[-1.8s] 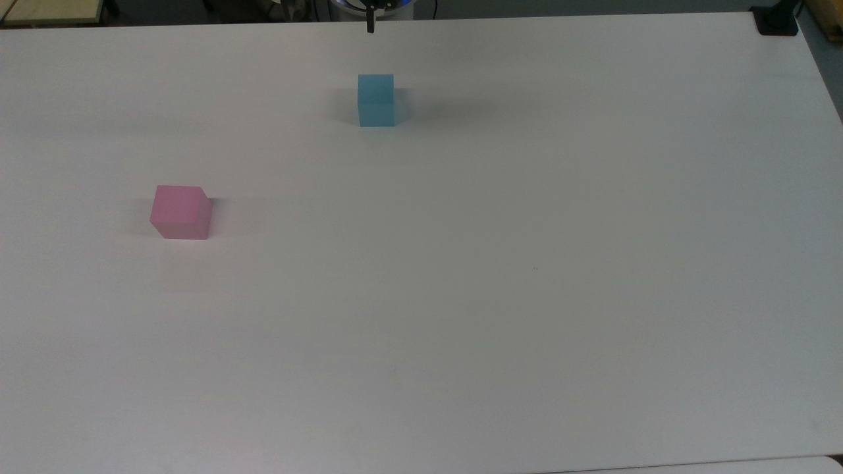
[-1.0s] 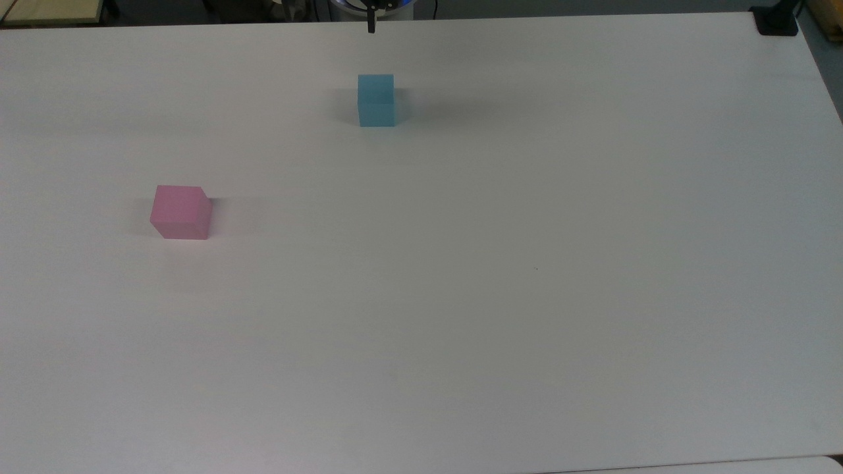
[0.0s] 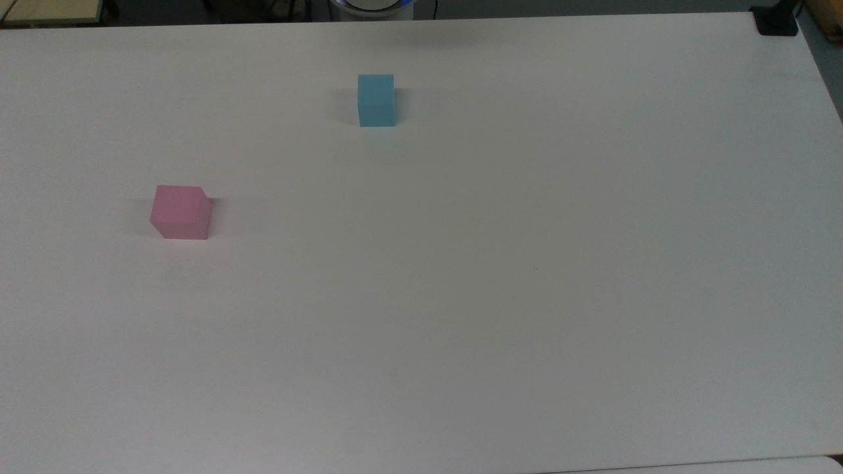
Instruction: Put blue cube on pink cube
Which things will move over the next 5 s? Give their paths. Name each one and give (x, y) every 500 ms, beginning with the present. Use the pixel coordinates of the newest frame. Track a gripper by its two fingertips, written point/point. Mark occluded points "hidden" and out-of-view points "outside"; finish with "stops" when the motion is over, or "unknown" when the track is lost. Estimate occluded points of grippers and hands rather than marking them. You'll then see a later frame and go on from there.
blue cube: (377, 100) (377, 100) (377, 100) (377, 100) (377, 100) (377, 100) (375, 98) (368, 81) (357, 33) (321, 23) (250, 75)
gripper: outside outside (341, 13)/(402, 8) (345, 57)/(401, 52) (353, 75)/(406, 71) (357, 88)/(408, 84) (366, 91)/(399, 89) (356, 72)/(391, 70) (334, 3)/(376, 3) outside (227, 72)/(273, 78)

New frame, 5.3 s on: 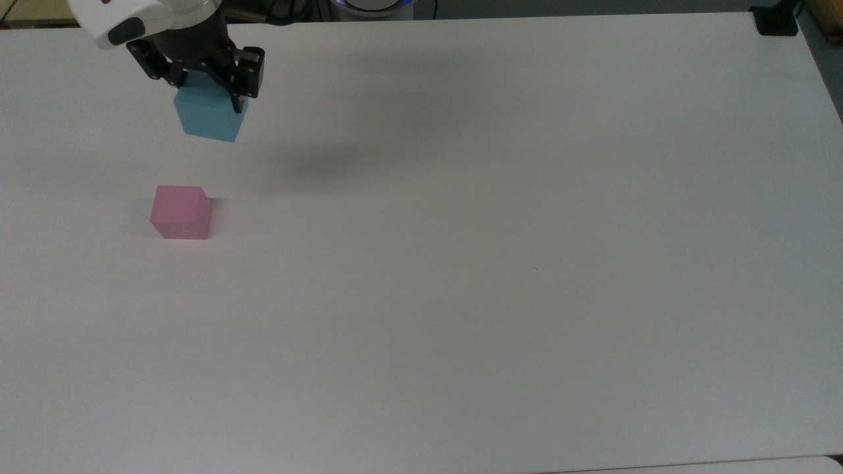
blue cube: (211, 107) (188, 125) (175, 148) (169, 172) (173, 184) (169, 190) (165, 193) stops
gripper: (194, 95)/(240, 102) (170, 119)/(216, 119) (163, 152)/(208, 152) (158, 168)/(199, 169) (162, 183)/(202, 184) (160, 187)/(200, 188) (159, 187)/(198, 189) (154, 193)/(193, 195) (153, 193)/(192, 194) (146, 189)/(200, 191) (136, 178)/(199, 181)

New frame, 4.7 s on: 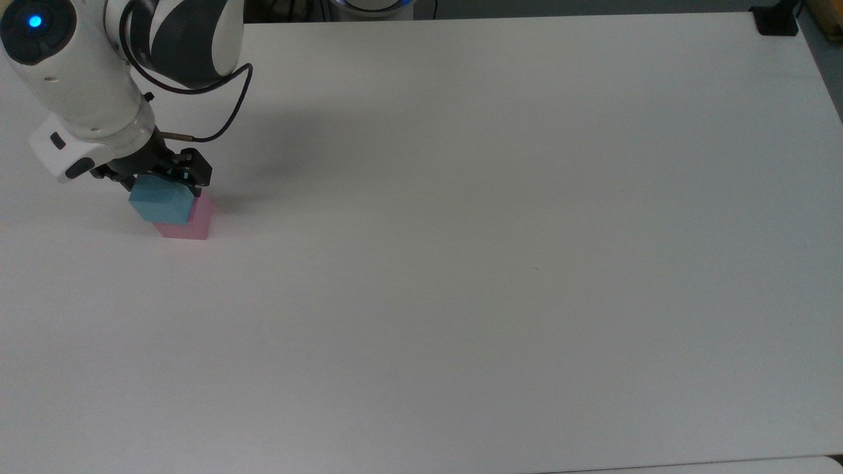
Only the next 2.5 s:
gripper: (142, 188)/(203, 190) (128, 162)/(192, 165) (150, 118)/(221, 129) (282, 44)/(358, 55) outside outside

